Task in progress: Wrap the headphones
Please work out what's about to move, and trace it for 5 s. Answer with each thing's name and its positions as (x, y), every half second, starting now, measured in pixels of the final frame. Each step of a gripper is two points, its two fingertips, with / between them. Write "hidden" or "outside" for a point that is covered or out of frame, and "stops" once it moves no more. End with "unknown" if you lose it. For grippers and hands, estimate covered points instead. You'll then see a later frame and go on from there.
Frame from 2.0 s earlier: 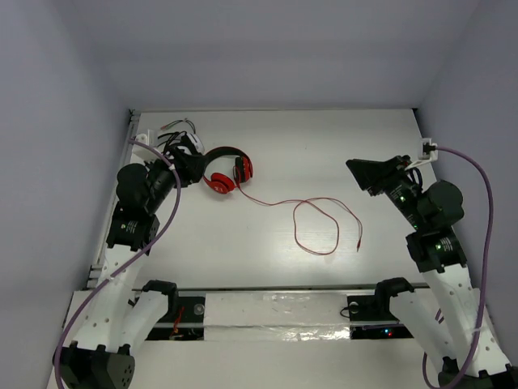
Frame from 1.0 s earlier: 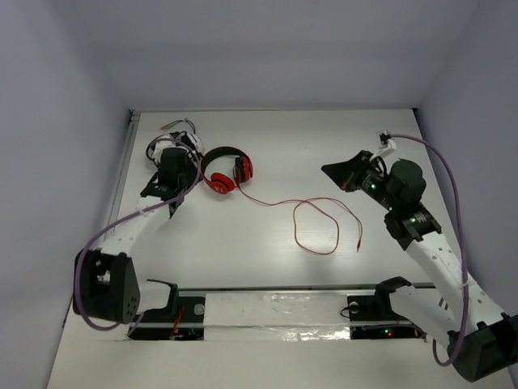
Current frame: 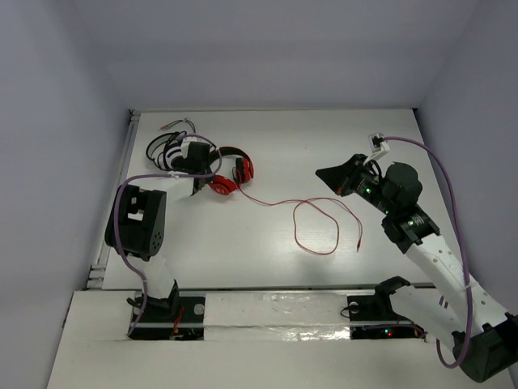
red headphones: (228, 171) (251, 196) (242, 212) (242, 212) (242, 212) (244, 212) (249, 210) (256, 171) (260, 143) (265, 118) (266, 110)
robot's left gripper: (203, 177)/(207, 176) (223, 200)/(226, 199) (199, 215)/(216, 204) (214, 173)/(226, 172) (217, 191)/(236, 197) (220, 200)/(228, 203) (224, 201)/(227, 202) (224, 162)/(228, 162) (230, 113)/(234, 113) (234, 106)/(237, 106) (238, 100)/(241, 100)
robot's right gripper: (316, 171)/(316, 171) (316, 171)/(316, 171) (314, 173)/(314, 173) (313, 174)/(313, 174) (314, 175)/(317, 174) (314, 176)/(316, 175) (314, 175)/(314, 175) (303, 177)/(303, 177) (283, 183)/(294, 174) (276, 186)/(287, 179) (274, 187)/(285, 181)

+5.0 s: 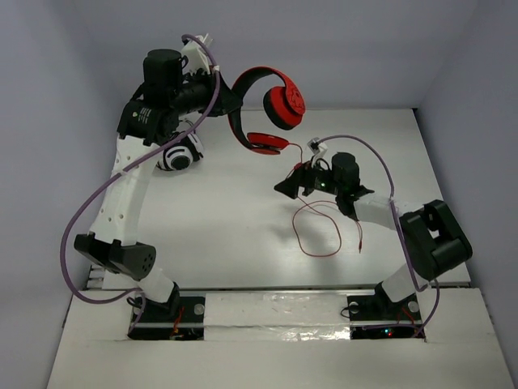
red headphones: (267, 111) (248, 90) (230, 69) (228, 67) (224, 113) (232, 124) (249, 138) (258, 167) (271, 191) (275, 197) (279, 192)
red headphone cable: (318, 211) (314, 205) (309, 199) (311, 199) (310, 202) (298, 216) (294, 224) (297, 226) (300, 228) stops
robot's left gripper: (238, 101)/(242, 101) (223, 79)/(225, 78) (208, 71)/(210, 70) (206, 69)/(208, 68) (202, 131)/(205, 129) (205, 139)/(207, 137) (221, 146)/(224, 145) (234, 167)/(237, 167) (245, 180)/(248, 180) (252, 183)/(255, 184) (261, 177)/(264, 178)
robot's right gripper: (274, 187)/(285, 181) (279, 187)/(290, 183) (281, 189)/(293, 186) (288, 195)/(291, 195) (298, 177)/(298, 177) (271, 212)/(271, 212) (256, 208)/(256, 208) (278, 188)/(278, 188) (299, 169)/(299, 169) (310, 166)/(310, 166) (313, 166)/(314, 166)

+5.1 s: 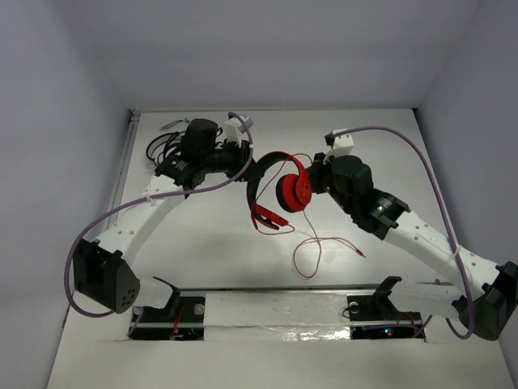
red headphones: (280, 190) (276, 160) (271, 137) (269, 133) (269, 128) (268, 122) (267, 122) (267, 119) (266, 113) (267, 95) (256, 92)
red headphone cable: (301, 224) (293, 190) (277, 157) (275, 155) (273, 149) (273, 144) (272, 145) (270, 143) (269, 144) (272, 149) (265, 152)
robot's left gripper: (261, 172)/(264, 173) (255, 145)/(257, 145) (249, 124)/(251, 124) (245, 119)/(248, 120) (243, 114)/(246, 114) (242, 107)/(245, 107) (243, 108)/(246, 109) (243, 105)/(246, 105) (241, 100)/(244, 101) (242, 91)/(245, 90) (228, 95)/(231, 93)
robot's right gripper: (306, 168)/(309, 168) (286, 178)/(296, 175) (278, 183)/(290, 180) (276, 178)/(288, 173) (287, 175)/(295, 171) (286, 176)/(300, 170) (278, 179)/(295, 172) (281, 159)/(299, 154) (282, 153)/(282, 153) (270, 175)/(270, 175) (259, 206)/(259, 206)

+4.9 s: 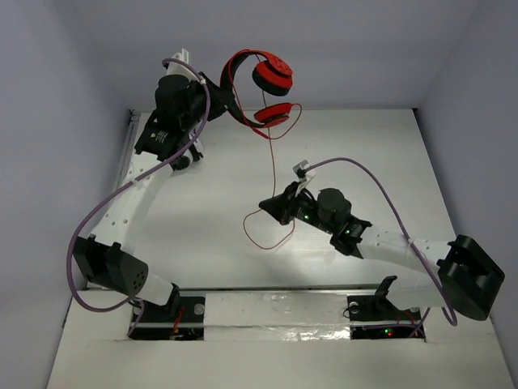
red headphones: (258, 91) (247, 98) (258, 127) (267, 174) (266, 206) (261, 206) (267, 203) (274, 195) (278, 177) (276, 151) (277, 145)
red headphone cable: (267, 150) (258, 159) (260, 182) (269, 209) (268, 217) (269, 217) (273, 210) (282, 195) (281, 175) (283, 160) (282, 147)
robot's left gripper: (230, 96)/(233, 94) (215, 108)/(218, 107) (222, 132)/(226, 131) (234, 169)/(238, 169) (239, 190)/(242, 191) (232, 187)/(235, 188) (246, 184)/(249, 186) (252, 176)/(255, 178) (253, 150)/(256, 152) (249, 128)/(252, 130) (250, 124)/(253, 125)
robot's right gripper: (260, 202)/(260, 202) (252, 224)/(252, 224) (248, 232)/(248, 232) (263, 220)/(263, 220) (284, 203)/(284, 203) (303, 207)/(303, 207) (319, 182)/(319, 182) (313, 175)/(319, 175) (293, 177)/(302, 175) (289, 187)/(297, 185) (286, 192)/(295, 190)

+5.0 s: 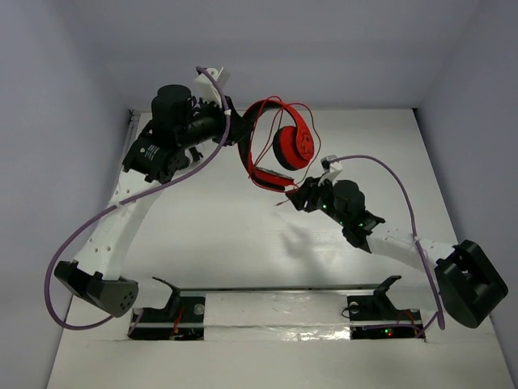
red headphones: (277, 145) (277, 142) (276, 135) (277, 135) (277, 136) (274, 136) (276, 127) (264, 122) (270, 148) (276, 177) (281, 190)
red headphone cable: (282, 148) (282, 145) (280, 143) (282, 143) (280, 143) (278, 142) (276, 136) (266, 146) (268, 165) (269, 185) (276, 194)
robot's left gripper: (250, 124)/(253, 125) (249, 120)/(253, 121) (248, 116)/(251, 117) (248, 116)/(251, 117) (248, 117)/(251, 118) (246, 116)/(249, 117) (246, 113)/(249, 113) (235, 125)/(238, 124) (232, 149)/(235, 147) (245, 178)/(248, 178) (250, 190)/(253, 189)
robot's right gripper: (286, 191)/(295, 189) (291, 193)/(292, 192) (296, 196)/(305, 192) (287, 198)/(298, 195) (295, 193)/(305, 191) (276, 200)/(287, 196) (271, 199)/(271, 199) (257, 232)/(257, 232) (247, 241)/(247, 241) (246, 216)/(246, 216) (269, 190)/(269, 190)

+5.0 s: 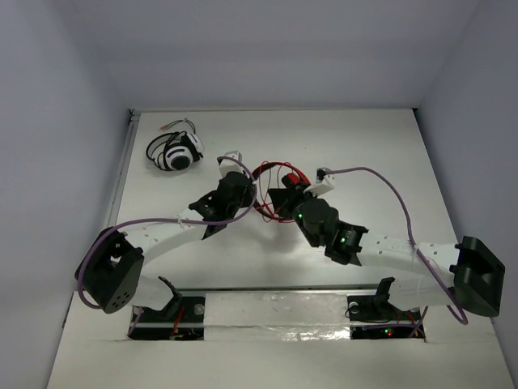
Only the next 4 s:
red headphones: (282, 191) (283, 193) (287, 194) (288, 195) (286, 192) (285, 183) (291, 180) (290, 186) (290, 190)
red headphone cable: (277, 194) (278, 196) (282, 197) (284, 197) (281, 193) (280, 185) (287, 183) (287, 187) (287, 190)
robot's left gripper: (250, 190)/(254, 189) (253, 192)/(256, 192) (256, 194)/(260, 194) (256, 194)/(259, 194) (255, 189)/(258, 189) (252, 181)/(255, 181) (261, 175)/(265, 175) (257, 177)/(274, 178) (221, 137)/(254, 134)
robot's right gripper: (270, 188)/(270, 188) (285, 181)/(285, 181) (289, 180)/(289, 180) (288, 182)/(288, 182) (267, 180)/(276, 185) (268, 175)/(277, 179) (317, 181)/(317, 181) (335, 190)/(353, 198) (360, 179)/(380, 190)

